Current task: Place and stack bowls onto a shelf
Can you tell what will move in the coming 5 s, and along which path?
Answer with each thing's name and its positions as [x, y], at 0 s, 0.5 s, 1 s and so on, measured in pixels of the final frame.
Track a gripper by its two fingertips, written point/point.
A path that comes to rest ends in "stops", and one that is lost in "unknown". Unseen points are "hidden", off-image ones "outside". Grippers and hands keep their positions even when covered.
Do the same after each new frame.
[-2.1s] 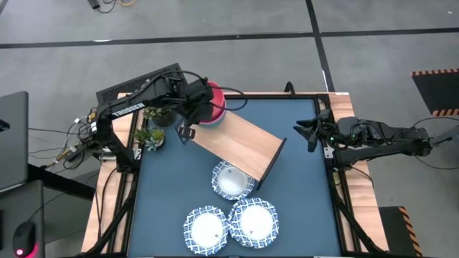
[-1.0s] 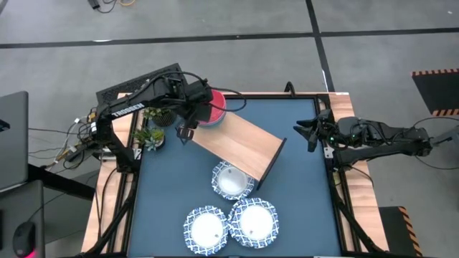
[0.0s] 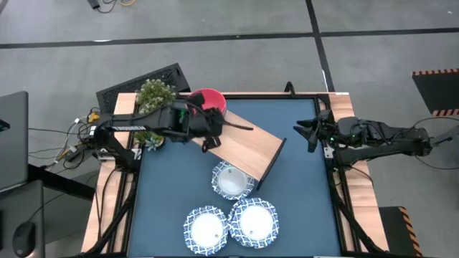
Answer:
blue-patterned white paper bowl: [233, 180] [233, 180] [233, 180] [233, 180] [233, 180] [233, 180] [233, 180] [233, 180] [231, 180] [229, 178] [217, 182]
robot's left gripper: [216, 115]/[216, 115] [217, 111]/[217, 111] [190, 108]/[190, 108] [192, 109]/[192, 109] [193, 111]/[193, 111] [212, 143]/[212, 146] [217, 179]/[212, 189] [223, 188]/[217, 197] [223, 186]/[219, 193] [219, 192]/[219, 192] [205, 198]/[205, 198]

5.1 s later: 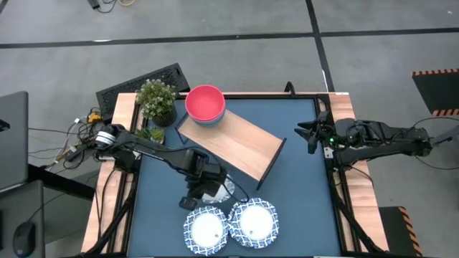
blue-patterned white paper bowl: [214, 183] [227, 159] [241, 138] [247, 138] [252, 144] [254, 150] stops
blue-patterned white paper bowl: [206, 230] [206, 230] [206, 230] [206, 230] [206, 230] [206, 230] [206, 230] [206, 230] [205, 232] [201, 234] [214, 191]
robot's left gripper: [201, 200]/[201, 200] [209, 192]/[209, 192] [230, 155]/[230, 155] [231, 155]/[231, 155] [236, 155]/[234, 158] [219, 166]/[218, 172] [204, 200]/[203, 206] [206, 207]/[206, 213] [205, 208]/[204, 213] [200, 214]/[200, 214] [202, 188]/[202, 188]

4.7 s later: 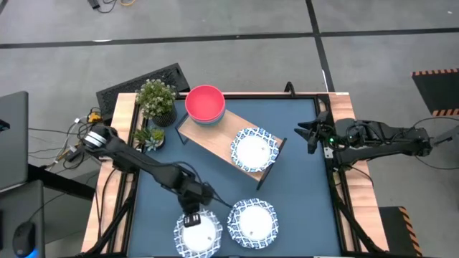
blue-patterned white paper bowl: [198, 234] [225, 162] [250, 142] [251, 144] [249, 144] [249, 144] [251, 143] [253, 142] [256, 143] [259, 144] [260, 145]
robot's left gripper: [196, 213]/[196, 213] [205, 162]/[205, 162] [229, 149]/[229, 149] [230, 148]/[230, 148] [228, 144]/[228, 144] [233, 144]/[236, 143] [234, 144]/[237, 144] [236, 147]/[236, 147] [244, 148]/[244, 148] [241, 146]/[241, 146] [241, 151]/[243, 150]

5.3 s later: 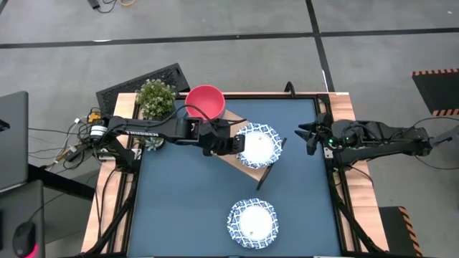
robot's left gripper: [238, 150]/[242, 150] [225, 162]/[231, 165] [227, 180]/[228, 190] [246, 212]/[244, 223] [263, 233]/[261, 244] [258, 240]/[257, 251] [252, 239]/[250, 250] [250, 238]/[249, 249] [252, 237]/[250, 248] stops

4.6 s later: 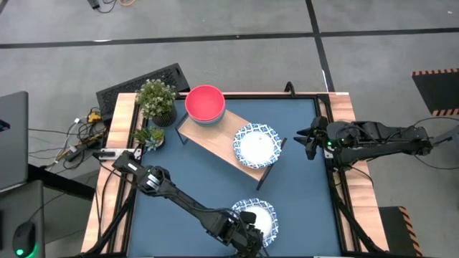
blue-patterned white paper bowl: [253, 223] [253, 223] [253, 223] [253, 225] [252, 200] [252, 156] [252, 124] [253, 140] [251, 143] stops
robot's left gripper: [254, 239]/[252, 249] [252, 242]/[252, 247] [252, 244]/[252, 244] [251, 246]/[251, 246] [256, 232]/[256, 232] [262, 175]/[262, 175] [253, 147]/[253, 147] [251, 160]/[251, 160] [247, 162]/[247, 162] [247, 158]/[247, 165] [237, 200]/[235, 208]

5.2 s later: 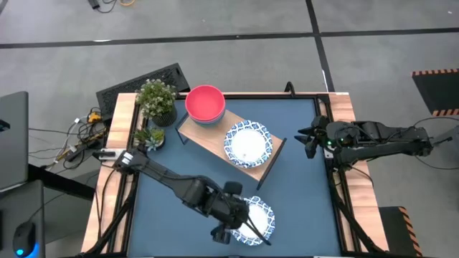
blue-patterned white paper bowl: [252, 221] [252, 221] [252, 221] [252, 221] [252, 221] [253, 222] [257, 196] [260, 163] [260, 143] [252, 143] [245, 143]
robot's left gripper: [240, 212]/[238, 219] [245, 228]/[243, 234] [246, 238]/[243, 247] [247, 233]/[244, 243] [246, 235]/[243, 244] [245, 237]/[244, 238] [250, 251]/[250, 251] [256, 223]/[256, 223] [246, 150]/[246, 150] [240, 155]/[240, 155] [240, 162]/[240, 162]

